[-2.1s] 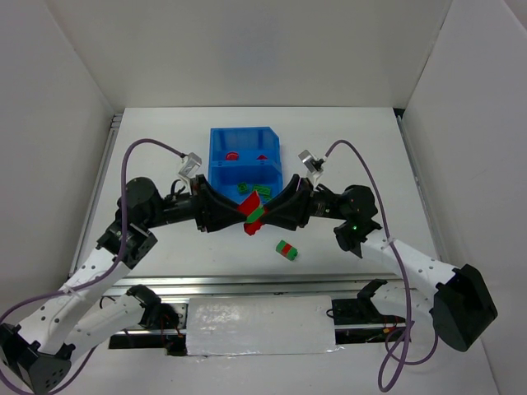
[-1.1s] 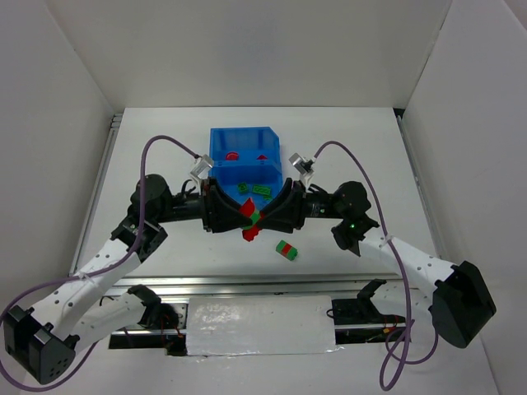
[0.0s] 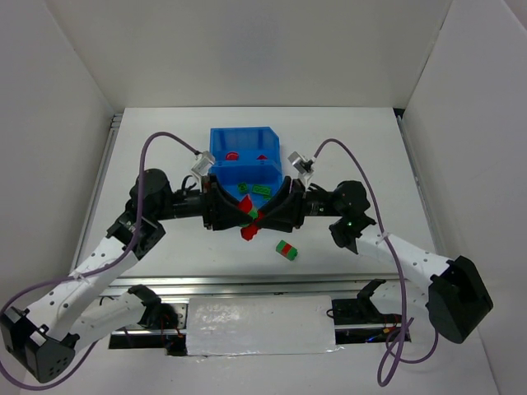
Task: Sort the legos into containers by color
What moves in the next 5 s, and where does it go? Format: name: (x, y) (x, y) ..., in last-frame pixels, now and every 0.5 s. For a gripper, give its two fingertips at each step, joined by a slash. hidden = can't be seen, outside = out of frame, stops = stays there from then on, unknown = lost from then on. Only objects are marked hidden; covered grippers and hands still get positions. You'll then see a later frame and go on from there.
red curved lego brick: (251, 228) (272, 222) (295, 197) (287, 182) (259, 153) (245, 141) (245, 142) (246, 143) (257, 153) stops
long green lego brick: (249, 216) (222, 197) (189, 186) hidden hidden hidden hidden hidden (185, 201) (222, 223) (215, 227)
red sloped lego brick: (245, 207) (215, 188) (178, 185) (169, 195) (171, 196) hidden hidden hidden (183, 194) (215, 215) (206, 219)
robot's left gripper: (249, 210)/(251, 216) (222, 186)/(230, 189) (172, 194)/(185, 193) (161, 204)/(174, 203) (166, 204)/(179, 204) (161, 202)/(174, 201) (164, 203)/(177, 202) (165, 203)/(178, 202) (176, 203)/(188, 202) (220, 219)/(225, 226) (207, 220)/(212, 229)
robot's right gripper: (256, 223)/(253, 216) (268, 211)/(272, 207) (307, 190)/(314, 192) (287, 174)/(295, 177) (252, 129)/(261, 132) (245, 135)/(254, 138) (245, 135)/(254, 138) (243, 132)/(255, 136) (231, 148)/(254, 152) (244, 213)/(240, 202) (247, 227)/(243, 208)

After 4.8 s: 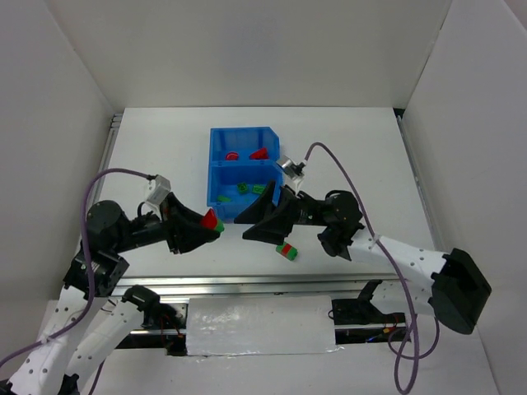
long green lego brick: (217, 228) (211, 226) (213, 231) (221, 235) (219, 236) (217, 234) (217, 230) (219, 232) (217, 234) (220, 243) (225, 246)
red sloped lego brick: (208, 220) (202, 219) (204, 224) (212, 228) (210, 229) (208, 226) (207, 223) (210, 225) (209, 226) (213, 236) (217, 239)
robot's left gripper: (216, 223)/(219, 232) (207, 219)/(212, 229) (212, 224)/(214, 236) (223, 229)/(222, 240) (221, 230)/(220, 241) (219, 230)/(219, 241) (219, 227)/(219, 238) (221, 228)/(221, 238) (221, 224)/(221, 247) (218, 218)/(220, 236) (218, 219)/(220, 237)
robot's right gripper: (243, 232)/(235, 218) (230, 233)/(232, 219) (229, 240)/(228, 223) (224, 231)/(224, 221) (222, 242)/(221, 228) (219, 238)/(218, 228) (218, 234)/(217, 225) (216, 232)/(217, 222) (217, 231)/(219, 221) (221, 239)/(222, 230) (227, 241)/(227, 232)

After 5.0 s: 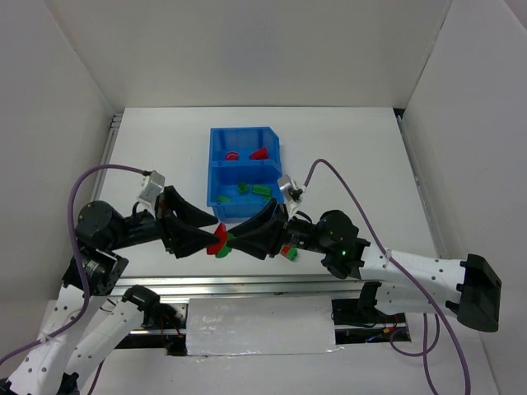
long green lego brick: (225, 246) (225, 247) (226, 246) (224, 245) (229, 250) (248, 214) (255, 184) (252, 166) (261, 179) (270, 190) hidden
red sloped lego brick: (217, 239) (217, 240) (217, 239) (217, 239) (217, 235) (199, 207) (184, 202) (178, 211) (195, 209) (212, 208) (211, 210)
robot's left gripper: (218, 219)/(220, 237) (221, 223)/(221, 241) (223, 224)/(223, 238) (224, 227)/(224, 239) (223, 229)/(223, 238) (213, 199)/(217, 207) (170, 201)/(181, 203) (173, 206)/(184, 208) (184, 207)/(194, 210) (214, 199)/(218, 203) (215, 200)/(216, 205)
robot's right gripper: (227, 241)/(227, 232) (226, 242)/(227, 233) (228, 241)/(228, 232) (226, 240)/(227, 231) (229, 245)/(229, 236) (244, 211)/(250, 205) (265, 180)/(274, 181) (252, 160)/(261, 162) (231, 185)/(249, 183) (223, 241)/(218, 221) (208, 222)/(210, 206)

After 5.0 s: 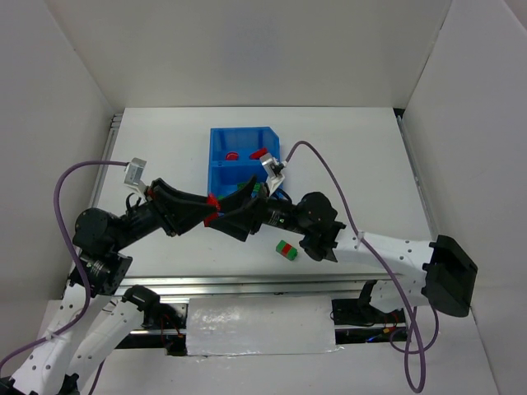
red sloped lego brick: (211, 210) (214, 198) (232, 148) (238, 156) stops
green square lego brick: (282, 246) (282, 246) (282, 246) (282, 246) (282, 246) (280, 247) hidden hidden (263, 251) (254, 247) (245, 252)
red square lego brick: (287, 249) (287, 249) (287, 249) (287, 249) (287, 249) (284, 251) hidden hidden hidden (254, 253) (250, 259)
green square lego brick: (292, 253) (292, 253) (292, 253) (292, 253) (292, 253) (289, 256) hidden hidden hidden (258, 260) (254, 266)
robot's left gripper: (215, 200)/(216, 206) (213, 196)/(216, 207) (135, 189)/(163, 184) (148, 211)/(177, 212) (151, 210)/(180, 213) (157, 211)/(185, 214) (159, 211)/(187, 215) (161, 211)/(189, 216) (163, 211)/(191, 216) (195, 216)/(214, 229) (211, 223)/(218, 244)
robot's right gripper: (208, 221)/(209, 206) (203, 218)/(203, 211) (229, 135)/(238, 137) (232, 149)/(257, 151) (273, 237)/(295, 233) (265, 252)/(288, 247) (255, 250)/(279, 246) (265, 260)/(287, 256) (262, 259)/(272, 257) (251, 256)/(258, 251) (246, 263)/(248, 256)

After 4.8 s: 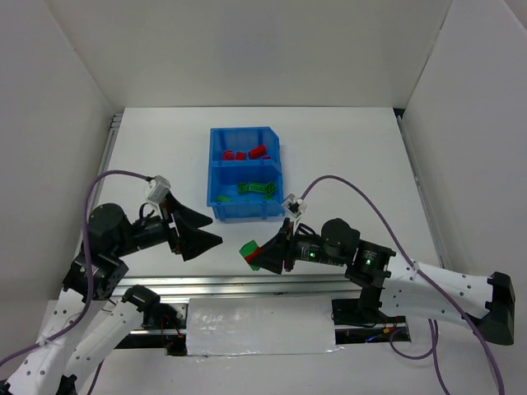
green square lego brick: (249, 249) (238, 258) (232, 260) (227, 247) (223, 243) (219, 239) (229, 205) (240, 170) hidden hidden hidden
red square lego brick: (253, 256) (244, 265) (239, 267) (233, 253) (229, 250) (228, 248) (263, 232) (290, 211) (295, 211) (298, 212) (293, 211)
green square lego brick: (257, 263) (249, 272) (244, 275) (238, 262) (233, 259) (233, 256) (264, 241) (289, 220) stops
robot's left gripper: (212, 220)/(222, 237) (212, 229)/(215, 253) (218, 232)/(218, 256) (223, 229)/(221, 250) (224, 233)/(222, 245) (224, 233)/(222, 243) (229, 203)/(232, 211) (240, 177)/(249, 177) (243, 182)/(252, 182) (244, 183)/(254, 183) (236, 182)/(260, 183)
robot's right gripper: (249, 260)/(253, 253) (240, 269)/(241, 261) (237, 272)/(235, 263) (229, 258)/(229, 248) (221, 252)/(223, 243) (223, 253)/(223, 243) (257, 241)/(259, 231) (287, 211)/(294, 209) stops

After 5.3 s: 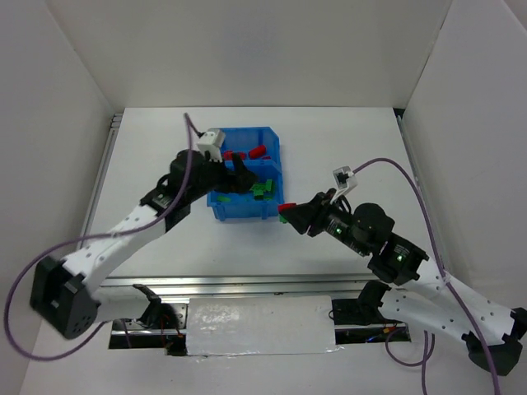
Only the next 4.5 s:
red square lego brick: (287, 208) (267, 232) (265, 239) (265, 239) (265, 236) (266, 234) (266, 234) (266, 232) (264, 216) (251, 136)
green square lego brick: (286, 217) (270, 241) (269, 248) (269, 248) (271, 244) (272, 242) (272, 240) (273, 240) (277, 240) (287, 221)
robot's left gripper: (235, 173)/(257, 177) (261, 230)/(257, 252) (263, 236)/(260, 253) (262, 236)/(261, 248) (261, 233)/(261, 243) (263, 233)/(262, 244) (262, 231)/(261, 241) (261, 228)/(262, 239) (260, 218)/(262, 228) (242, 139)/(253, 139)
robot's right gripper: (281, 210)/(288, 207) (265, 240)/(266, 231) (264, 247)/(263, 237) (263, 246)/(263, 237) (266, 258)/(262, 233) (263, 251)/(263, 234) (265, 246)/(265, 236) (265, 246)/(265, 236) (269, 250)/(269, 240) (278, 224)/(284, 218)

